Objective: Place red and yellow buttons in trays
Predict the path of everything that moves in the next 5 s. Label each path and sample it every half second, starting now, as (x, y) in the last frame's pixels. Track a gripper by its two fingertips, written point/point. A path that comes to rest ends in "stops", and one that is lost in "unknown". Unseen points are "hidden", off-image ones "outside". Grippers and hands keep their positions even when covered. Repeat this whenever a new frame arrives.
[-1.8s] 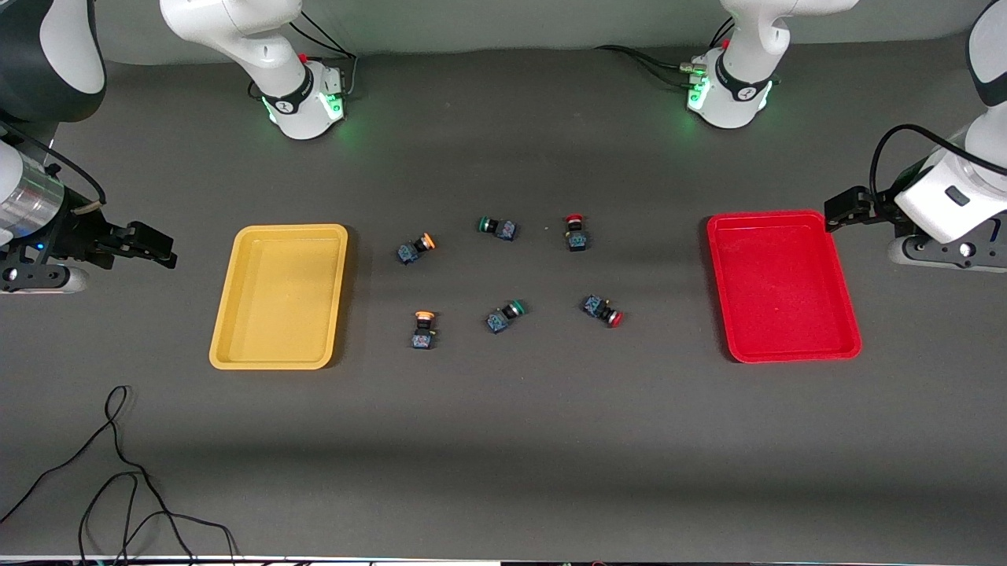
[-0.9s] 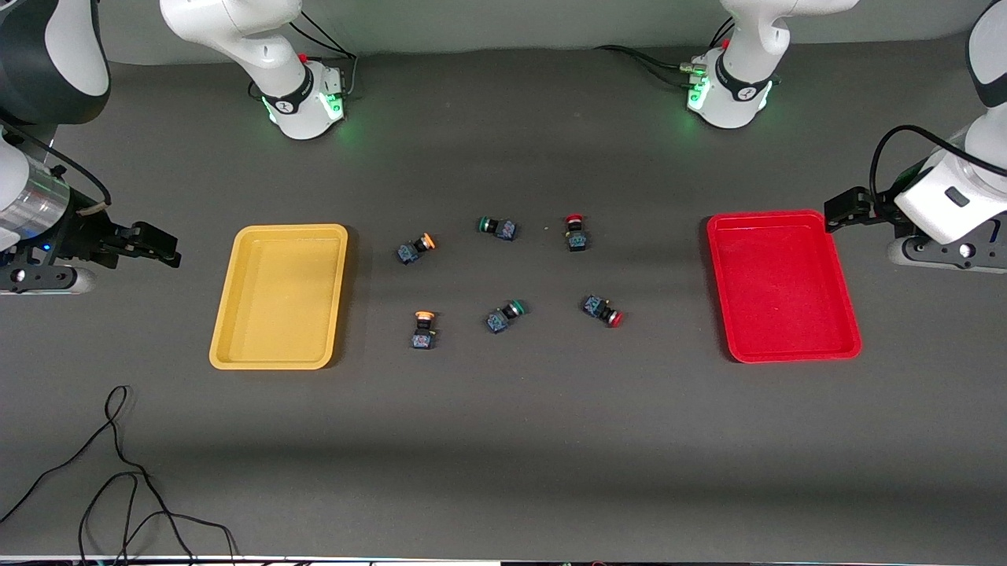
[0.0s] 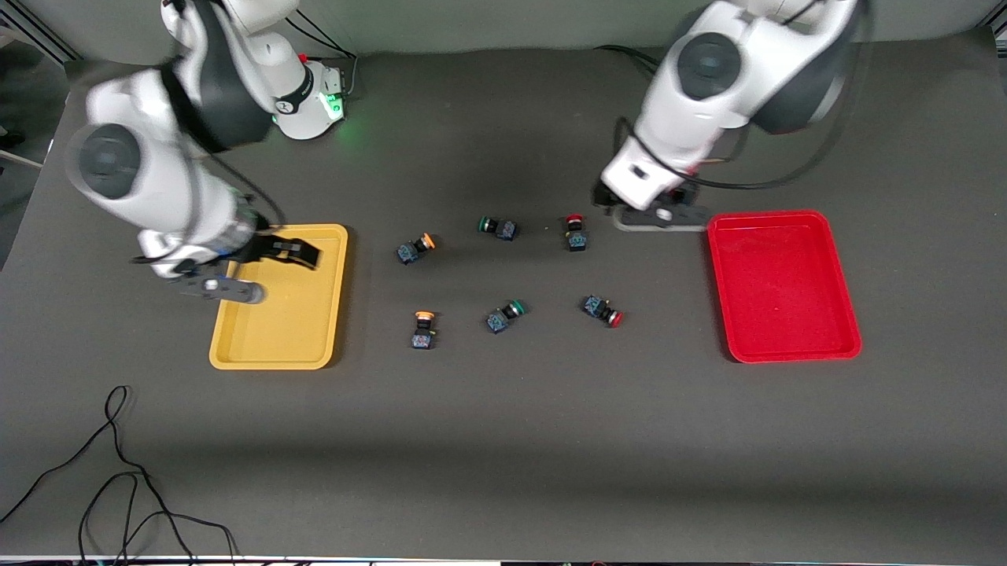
yellow-capped push button: (415, 248) (415, 248) (415, 248) (415, 248) (415, 248) (400, 247) (324, 250) (267, 256) (271, 270) (272, 271) (280, 278)
red-capped push button: (576, 233) (576, 233) hidden hidden hidden hidden hidden (787, 274) (756, 288) stops
robot's left gripper: (608, 210)/(660, 210) (573, 208)/(620, 207) (560, 239)/(601, 237) (561, 246)/(595, 242) (572, 251)/(588, 248) (618, 237)/(639, 233) (788, 251)/(811, 249) (772, 292)/(791, 291) (751, 299)/(770, 300) (780, 288)/(829, 288) (789, 269)/(845, 270)
robot's right gripper: (265, 256)/(314, 265) (339, 246)/(377, 264) (382, 246)/(412, 270) (391, 244)/(419, 269) (399, 252)/(411, 263) (378, 251)/(391, 263) (282, 245)/(299, 255) (253, 267)/(269, 275) (257, 278)/(273, 284) (258, 279)/(275, 285) (251, 280)/(286, 292)

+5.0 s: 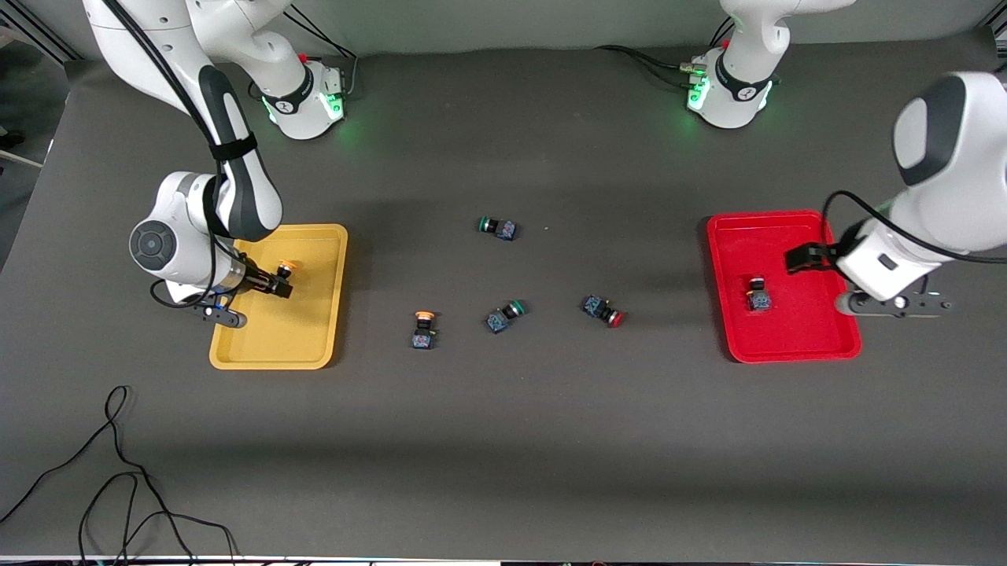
yellow-capped push button: (423, 330) (423, 330) (423, 330) (423, 330) (423, 330) (418, 330) (375, 317) (328, 302) (298, 302) (302, 308) (307, 311)
red-capped push button: (601, 310) (601, 310) (601, 310) (601, 310) (601, 310) (618, 313) (722, 295) (837, 275) (837, 281) (804, 285) (804, 285)
robot's left gripper: (792, 270)/(849, 270) (643, 274)/(693, 261) (600, 314)/(634, 284) (588, 329)/(616, 300) (597, 321)/(611, 307) (616, 323)/(628, 313) (713, 270)/(732, 265) (856, 266)/(875, 265) (828, 291)/(844, 291) (796, 293)/(821, 293) (823, 291)/(869, 290)
robot's right gripper: (251, 279)/(285, 291) (267, 303)/(306, 317) (338, 326)/(378, 336) (396, 334)/(436, 340) (402, 334)/(436, 338) (409, 337)/(426, 339) (353, 334)/(371, 336) (315, 300)/(334, 303) (290, 306)/(308, 308) (295, 314)/(313, 316) (284, 315)/(319, 318)

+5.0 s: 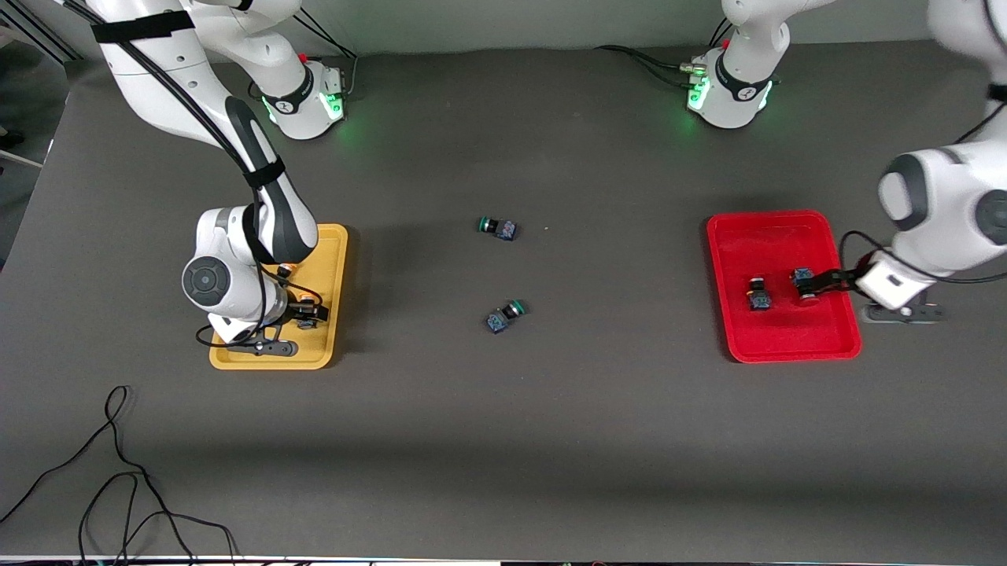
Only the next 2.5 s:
robot's left gripper: (820, 291)/(866, 291) (890, 254)/(949, 254) (873, 232)/(937, 237) (826, 229)/(891, 235) stops
robot's right gripper: (284, 315)/(319, 318) (238, 311)/(282, 316) (162, 272)/(214, 272) (120, 235)/(176, 233) (128, 241)/(184, 239) (124, 241)/(181, 239)

